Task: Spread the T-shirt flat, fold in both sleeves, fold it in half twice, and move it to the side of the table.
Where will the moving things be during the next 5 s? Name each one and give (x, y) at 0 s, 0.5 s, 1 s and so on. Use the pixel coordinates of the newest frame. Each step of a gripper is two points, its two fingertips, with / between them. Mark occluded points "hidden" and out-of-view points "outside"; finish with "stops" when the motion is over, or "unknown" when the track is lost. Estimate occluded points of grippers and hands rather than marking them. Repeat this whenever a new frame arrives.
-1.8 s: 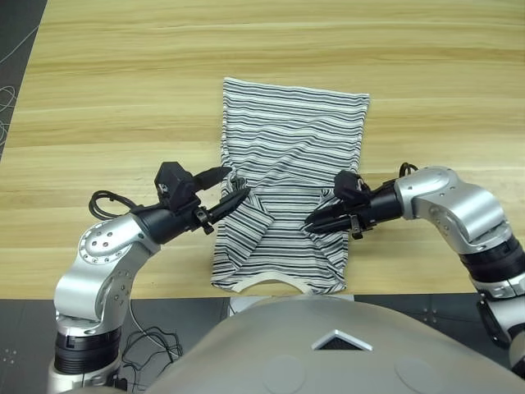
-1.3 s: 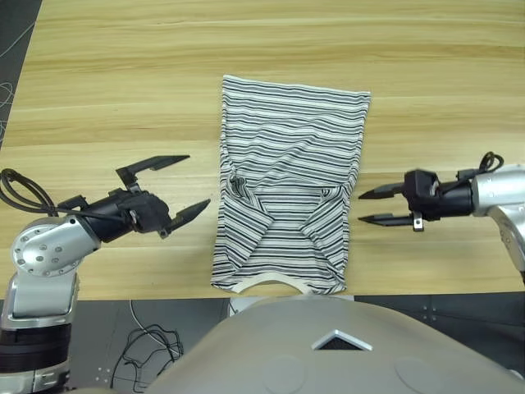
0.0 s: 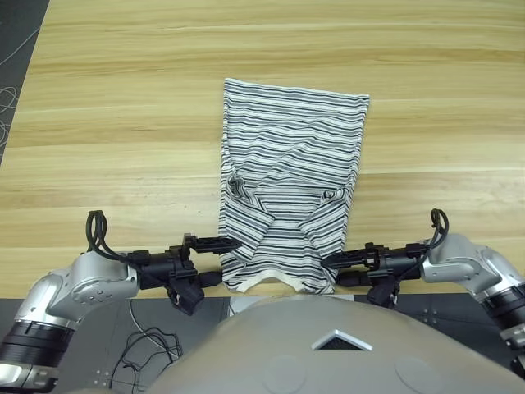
black and white striped T-shirt: (289, 185) (290, 185) (291, 181) (290, 169) (289, 157) (288, 147) (287, 142) (287, 142) (286, 146) (280, 161) (274, 177)
left gripper: (242, 244)/(231, 276) (246, 264)/(240, 280) (245, 256)/(243, 261) (237, 203)/(238, 209) (230, 151)/(232, 156) (225, 115)/(227, 120) (226, 107)/(227, 113) (239, 111)/(245, 124) (250, 118)/(257, 135) (248, 134)/(250, 147) (246, 150)/(244, 159)
right gripper: (321, 263)/(328, 280) (324, 266)/(330, 275) (329, 246)/(332, 251) (334, 193)/(334, 199) (339, 140)/(337, 146) (342, 103)/(339, 109) (341, 92)/(336, 100) (336, 82)/(328, 97) (328, 85)/(318, 105) (307, 136)/(301, 156) (286, 188)/(285, 208)

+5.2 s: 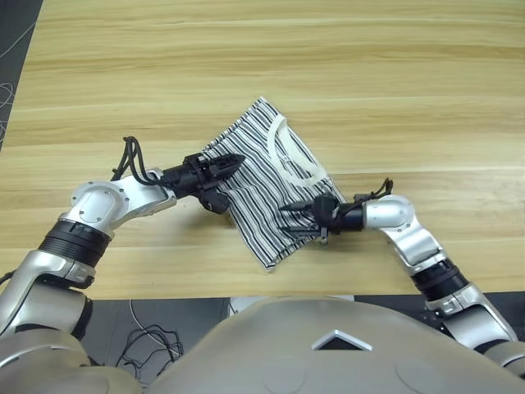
black and white striped T-shirt: (272, 183) (272, 183) (272, 183) (272, 183) (271, 181) (269, 181) (270, 182) (277, 210) (275, 203) (269, 191) (264, 185)
left gripper: (245, 157)/(241, 164) (225, 158)/(230, 181) (240, 249)/(234, 282) (265, 231)/(264, 263) (267, 226)/(267, 257) (275, 241)/(273, 256) (277, 247)/(275, 255) (265, 272)/(264, 280) (242, 229)/(243, 239) (223, 183)/(225, 193) (209, 163)/(215, 172)
right gripper: (278, 209)/(278, 228) (343, 154)/(340, 180) (369, 174)/(380, 206) (334, 184)/(344, 213) (326, 190)/(336, 213) (326, 204)/(334, 213) (330, 211)/(336, 217) (345, 234)/(350, 243) (323, 190)/(329, 200) (298, 149)/(303, 159) (281, 118)/(281, 131)

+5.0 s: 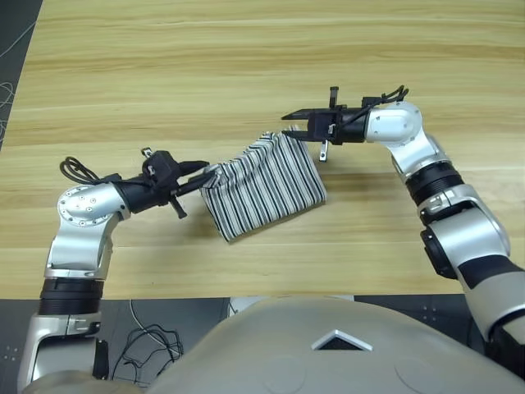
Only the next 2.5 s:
black and white striped T-shirt: (264, 185) (264, 185) (259, 178) (486, 134) (493, 136) (501, 138)
left gripper: (209, 163)/(215, 172) (181, 135)/(189, 144) (213, 139)/(220, 149) (238, 123)/(245, 131) (244, 104)/(253, 110) (251, 84)/(260, 88)
right gripper: (281, 118)/(281, 131) (274, 94)/(273, 111) (256, 162)/(254, 172) (469, 116)/(466, 124) (426, 108)/(419, 115) (382, 101)/(371, 107)

